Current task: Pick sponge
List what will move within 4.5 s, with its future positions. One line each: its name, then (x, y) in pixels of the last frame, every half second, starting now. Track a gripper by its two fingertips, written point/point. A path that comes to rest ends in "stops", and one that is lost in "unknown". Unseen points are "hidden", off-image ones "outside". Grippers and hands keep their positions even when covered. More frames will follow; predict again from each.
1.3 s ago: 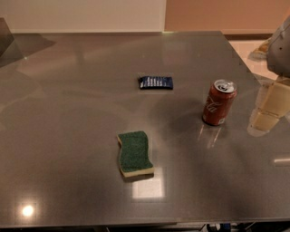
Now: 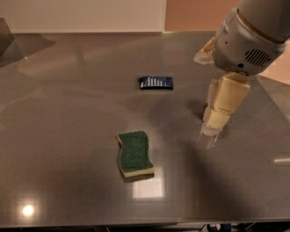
green and yellow sponge: (135, 154) (135, 154) (135, 154) (135, 154) (135, 154) (135, 152) (138, 146) (141, 135) (143, 116) (144, 102)
robot gripper: (209, 133)/(196, 60) (185, 152)/(172, 79) (161, 171)/(148, 98) (144, 183)/(133, 113) (144, 181)/(134, 121) (144, 176)/(136, 130) (147, 166)/(140, 128) (152, 154)/(143, 117) (157, 137)/(145, 97) (160, 125)/(146, 82)

